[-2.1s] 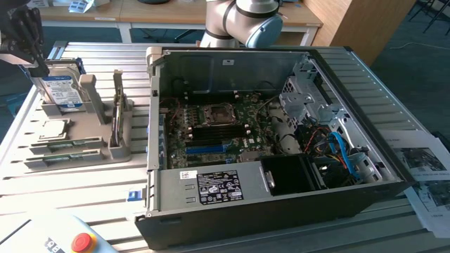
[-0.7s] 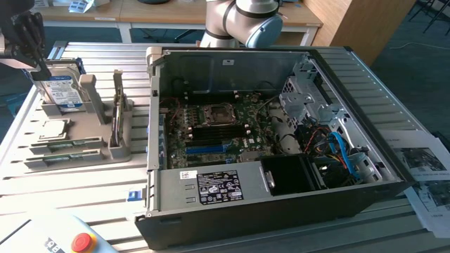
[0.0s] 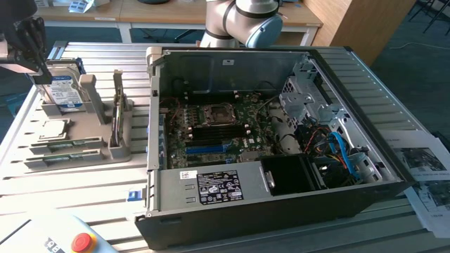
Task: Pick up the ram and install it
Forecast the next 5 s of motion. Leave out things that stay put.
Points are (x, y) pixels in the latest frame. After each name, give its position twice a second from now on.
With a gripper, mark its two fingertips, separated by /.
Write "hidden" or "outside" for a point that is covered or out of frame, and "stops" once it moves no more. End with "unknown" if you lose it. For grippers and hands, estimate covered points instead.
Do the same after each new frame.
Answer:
gripper: (46, 82)/(46, 82) (46, 82)/(46, 82) (46, 82)/(46, 82) (47, 80)/(45, 85) (47, 80)/(45, 85) (47, 78)/(44, 86) (48, 80)/(45, 88) (50, 82)/(46, 90) (51, 84)/(47, 92) stops

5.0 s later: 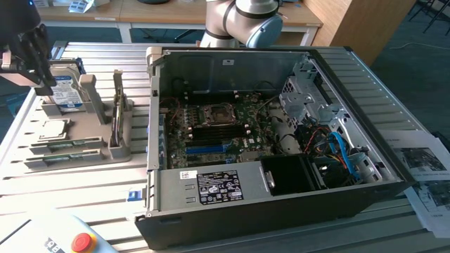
gripper: (50, 86)/(47, 94) (49, 88)/(46, 96) (49, 88)/(46, 96) (50, 90)/(47, 98) (52, 93)/(49, 101) (53, 96)/(50, 104) (55, 99)/(52, 107) (56, 100)/(53, 108) stops

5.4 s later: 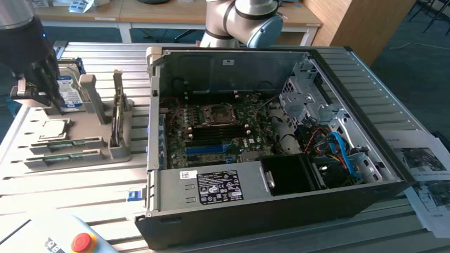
gripper: (58, 105)/(55, 113) (60, 107)/(57, 115) (61, 109)/(58, 117) (62, 111)/(59, 119) (63, 113)/(60, 121) (64, 115)/(62, 123) (65, 117)/(63, 125) (66, 119)/(64, 127) (67, 121)/(65, 128) stops

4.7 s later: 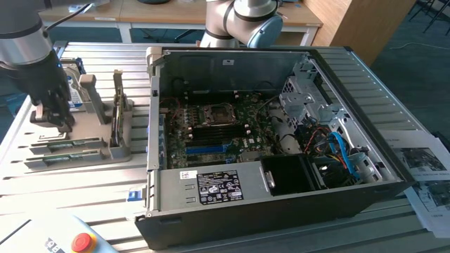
gripper: (69, 123)/(66, 131) (69, 124)/(67, 132) (69, 124)/(67, 132) (69, 125)/(67, 133) (68, 127)/(66, 135) (68, 130)/(65, 138) (67, 133)/(64, 141) (66, 136)/(63, 145) (65, 139)/(62, 147) stops

